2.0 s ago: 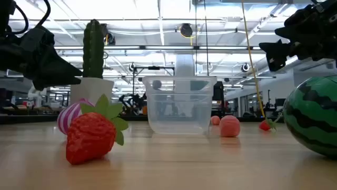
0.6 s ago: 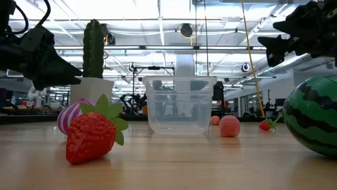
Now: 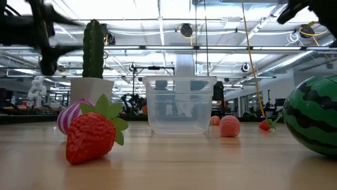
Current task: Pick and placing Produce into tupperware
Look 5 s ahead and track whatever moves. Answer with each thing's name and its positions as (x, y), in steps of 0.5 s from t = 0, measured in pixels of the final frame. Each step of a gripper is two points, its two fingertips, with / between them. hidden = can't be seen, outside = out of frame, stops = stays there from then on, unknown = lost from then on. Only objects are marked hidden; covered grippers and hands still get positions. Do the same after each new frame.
robot's left gripper: (88, 40)/(85, 20) outside outside outside outside outside (74, 11)/outside (83, 25)/outside (80, 52)/(80, 33) (80, 62)/(79, 46) (81, 68)/(79, 38)

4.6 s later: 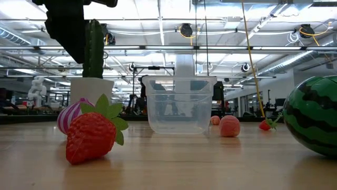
purple striped toy onion: (76, 119) (76, 119) (76, 119) (94, 119) (109, 119) (117, 119) stops
robot's left gripper: (80, 62)/(78, 45) (81, 62)/(75, 24) (80, 70)/(76, 42) (81, 104)/(81, 93) (89, 114)/(93, 108) (96, 113)/(105, 107) (103, 114)/(112, 107) (107, 120)/(116, 116) (105, 121)/(114, 118) stops

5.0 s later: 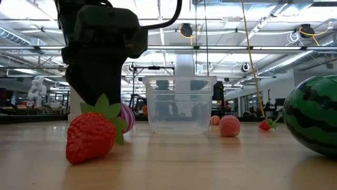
purple striped toy onion: (116, 119) (111, 101) (111, 60) (117, 15) hidden (175, 24) (177, 52) (177, 76) (182, 90) (182, 99) (183, 100)
robot's left gripper: (103, 121)/(112, 117) (102, 110)/(111, 102) (103, 68)/(111, 47) (137, 2)/outside (163, 2)/outside (166, 39)/(171, 23) (167, 55)/(173, 43) (171, 81)/(179, 72) (175, 94)/(183, 87) (175, 102)/(184, 96) (176, 102)/(186, 96)

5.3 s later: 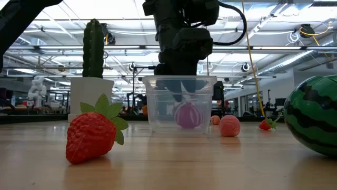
robot's left gripper: (180, 101)/(192, 94) (139, 34)/(146, 20) (83, 45)/(102, 42) (75, 79)/(104, 81) (76, 104)/(103, 106) (73, 115)/(100, 118) (77, 115)/(102, 118) (76, 115)/(101, 118) (79, 116)/(101, 118) (79, 116)/(101, 118) (78, 129)/(99, 129)

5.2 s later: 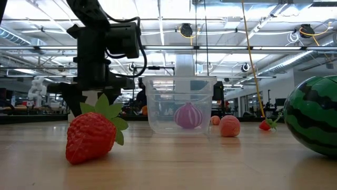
red toy strawberry: hidden hidden hidden (107, 106) (100, 74) (143, 11) hidden (171, 39) (176, 73) (171, 94) (169, 99)
robot's left gripper: (79, 129)/(99, 129) (82, 129)/(97, 130) (95, 124)/(109, 123) (101, 111)/(115, 110) (96, 80)/(108, 79) (142, 20)/(151, 10) outside (166, 39)/(172, 31) (172, 80)/(178, 77) (168, 95)/(175, 96) (163, 104)/(170, 106)

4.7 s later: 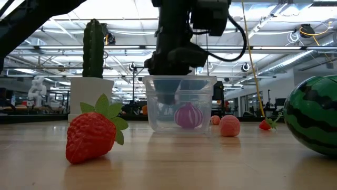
red toy strawberry: (167, 99) (170, 99) (173, 100) (168, 117) stops
robot's left gripper: (161, 102)/(167, 104) (168, 104)/(175, 106) (168, 104)/(175, 106) (164, 104)/(171, 106) (165, 100)/(175, 101) (155, 36)/(165, 27) (113, 11)/(123, 1) (63, 21)/(76, 15) (69, 26)/(82, 22) (74, 28)/(88, 24) (79, 32)/(94, 29)
robot's right gripper: outside outside outside outside outside outside outside outside/(228, 10) (237, 53)/(237, 61) (228, 59)/(228, 66) (236, 77)/(233, 79)

